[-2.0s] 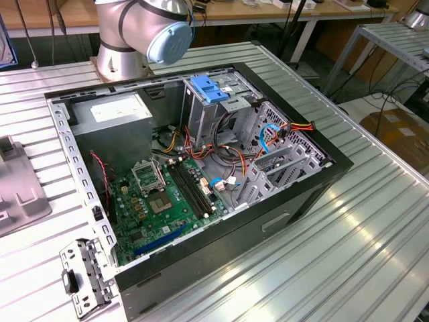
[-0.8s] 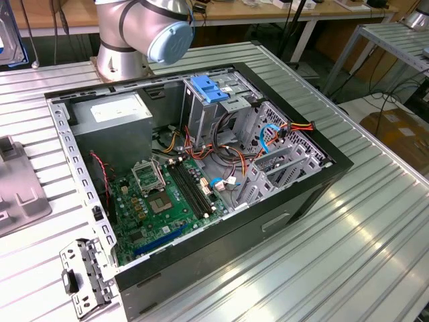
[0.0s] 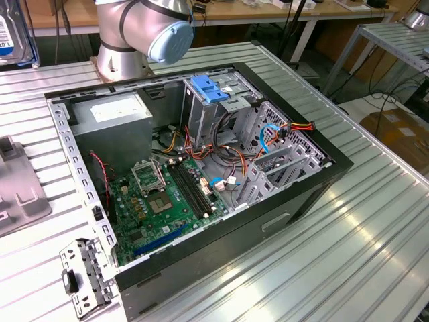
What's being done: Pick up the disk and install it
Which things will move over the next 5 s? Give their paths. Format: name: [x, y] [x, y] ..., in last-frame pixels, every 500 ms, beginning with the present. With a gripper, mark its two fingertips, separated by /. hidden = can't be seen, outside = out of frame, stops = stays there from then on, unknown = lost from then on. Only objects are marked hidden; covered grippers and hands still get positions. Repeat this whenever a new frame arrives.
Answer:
hard disk in blue caddy: [0, 19] [0, 19] [3, 19] [9, 18] [20, 18] [31, 17] [43, 16] [51, 16] [56, 15] [60, 15] [64, 15]
gripper: outside outside outside outside outside outside outside/[13, 8] outside/[41, 6] outside/[45, 6] outside/[50, 6] outside/[56, 5]

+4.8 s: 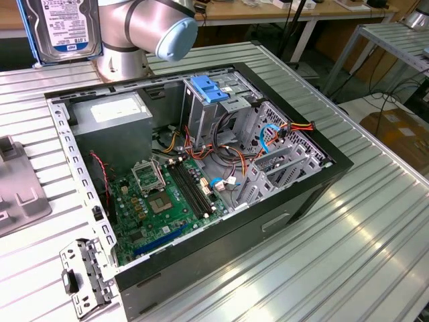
hard disk in blue caddy: [62, 15] [68, 14] [72, 15] [75, 16] [78, 18] [80, 20] [82, 23] [84, 25] [86, 27] [89, 30] [91, 32]
gripper: outside/[54, 5] outside/[59, 5] outside/[64, 5] outside/[68, 8] [63, 1]/[70, 10] [65, 3]/[73, 12] [67, 5]/[75, 14] [69, 6]/[77, 15] [72, 9]/[80, 18] [75, 11]/[82, 20] [77, 13]/[85, 22]

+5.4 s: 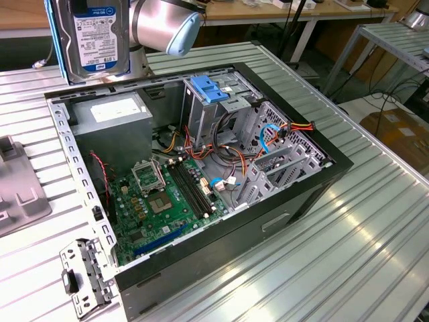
hard disk in blue caddy: [93, 34] [95, 36] [98, 38] [100, 40] [102, 42] [104, 44] [107, 45] [109, 47] [112, 49] [114, 50] [116, 52]
gripper: [79, 14]/[87, 24] [81, 16]/[89, 26] [83, 18]/[92, 28] [86, 20]/[94, 29] [88, 21]/[97, 31] [90, 23]/[99, 33] [94, 25]/[102, 35] [96, 27]/[105, 37] [98, 28]/[107, 38] [101, 29]/[110, 40] [104, 31]/[113, 41]

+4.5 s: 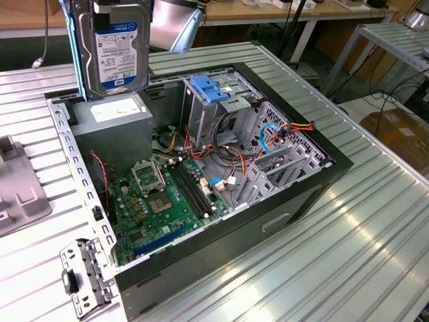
hard disk in blue caddy: [114, 50] [116, 52] [119, 53] [121, 54] [123, 55] [125, 56] [127, 57] [130, 59] [132, 60] [135, 61] [138, 61]
gripper: [101, 29]/[110, 40] [104, 31]/[113, 41] [106, 32]/[115, 42] [108, 33]/[117, 43] [110, 34]/[120, 45] [112, 35]/[122, 46] [115, 36]/[124, 47] [117, 37]/[127, 48] [120, 38]/[130, 49] [123, 39]/[133, 50] [125, 40]/[135, 51]

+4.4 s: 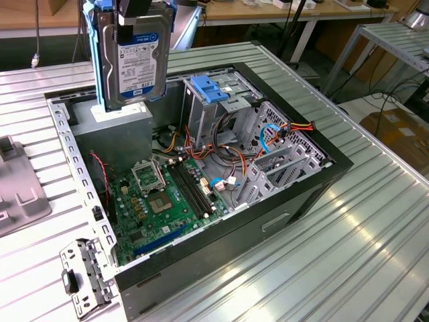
hard disk in blue caddy: [135, 60] [137, 61] [140, 62] [142, 63] [144, 64] [147, 65] [151, 66] [154, 67] [157, 69] [160, 70] [163, 72]
gripper: [122, 39]/[132, 50] [125, 40]/[135, 51] [127, 41]/[137, 52] [130, 42]/[140, 53] [133, 43]/[143, 54] [135, 43]/[145, 54] [139, 44]/[149, 55] [142, 45]/[152, 56] [145, 46]/[155, 57] [148, 47]/[159, 59] [151, 49]/[162, 60]

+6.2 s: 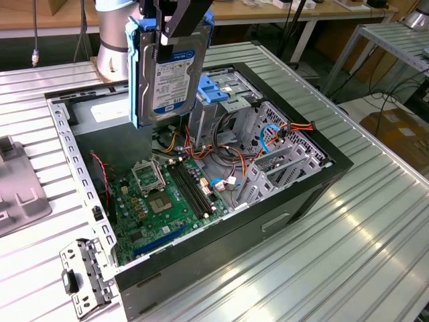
hard disk in blue caddy: [170, 76] [173, 79] [177, 82] [181, 85] [184, 88] [188, 90] [191, 92] [194, 95] [197, 97] [200, 99] [203, 101]
gripper: [159, 55]/[170, 66] [162, 57]/[174, 69] [166, 60]/[178, 72] [170, 63]/[182, 75] [174, 66]/[186, 78] [177, 68]/[189, 80] [180, 69]/[192, 82] [186, 73]/[198, 85] [189, 75]/[202, 88] [192, 77]/[205, 90] [196, 79]/[208, 92]

